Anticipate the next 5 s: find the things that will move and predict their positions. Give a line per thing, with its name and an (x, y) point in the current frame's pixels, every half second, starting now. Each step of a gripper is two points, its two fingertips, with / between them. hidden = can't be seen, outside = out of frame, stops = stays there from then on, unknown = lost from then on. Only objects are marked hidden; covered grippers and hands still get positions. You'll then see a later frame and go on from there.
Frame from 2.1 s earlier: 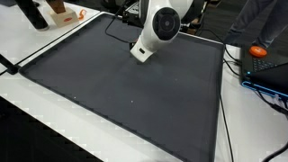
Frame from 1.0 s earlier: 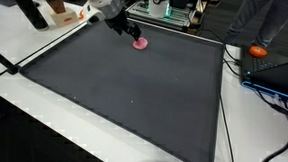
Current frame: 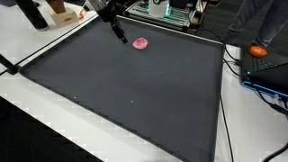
gripper: (123, 34)/(126, 42) (130, 33)/(128, 42) (134, 32)/(129, 40) (135, 34)/(129, 41) (135, 34)/(129, 41) (136, 35)/(132, 42) (137, 34)/(137, 41) (138, 30)/(144, 36) (140, 26)/(153, 30) (138, 27)/(155, 28) (137, 28)/(154, 27)

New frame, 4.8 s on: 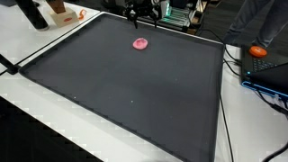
gripper: (137, 28)/(155, 27) (137, 28)/(154, 26) (137, 31)/(154, 28) (137, 38)/(153, 34) (134, 43)/(150, 39) (135, 44)/(145, 42) (138, 44)/(141, 44) (139, 44)/(140, 44) (137, 45)/(145, 43) (137, 43)/(152, 39) (142, 44)/(155, 38)

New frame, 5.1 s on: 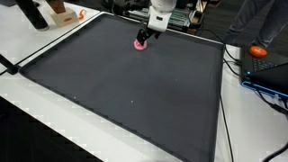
gripper: (142, 45)/(155, 38) (143, 48)/(155, 41) (142, 49)/(154, 42) (141, 50)/(152, 43) (140, 50)/(151, 44) (137, 50)/(150, 45) (130, 46)/(146, 44) (121, 40)/(138, 41) (121, 40)/(134, 43) (123, 35)/(132, 41) (124, 34)/(128, 42)

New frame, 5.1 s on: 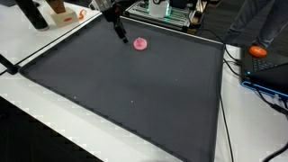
gripper: (124, 34)/(127, 42) (128, 33)/(125, 43) (135, 33)/(128, 43) (136, 34)/(128, 44) (137, 35)/(128, 44) (137, 35)/(129, 44) (136, 36)/(130, 44) (138, 35)/(133, 43) (136, 32)/(135, 41) (134, 26)/(135, 35) (136, 20)/(138, 30)

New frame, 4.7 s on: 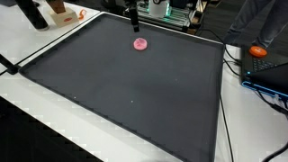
gripper: (135, 22)/(137, 32) (136, 20)/(138, 30) (138, 28)/(139, 38) (139, 34)/(141, 44) (137, 38)/(140, 47) (138, 43)/(139, 46) (139, 44)/(139, 45) (139, 44)/(139, 45) (139, 42)/(140, 46) (136, 36)/(140, 45) (134, 30)/(144, 39)

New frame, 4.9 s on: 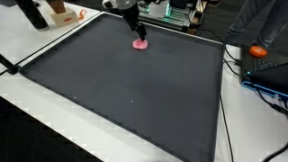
gripper: (134, 31)/(143, 40) (135, 30)/(149, 35) (137, 39)/(154, 41) (136, 45)/(153, 44) (136, 49)/(150, 44) (139, 47)/(151, 39) (140, 47)/(152, 39) (140, 47)/(152, 38) (138, 46)/(151, 39) (136, 45)/(151, 40) (130, 43)/(147, 43)

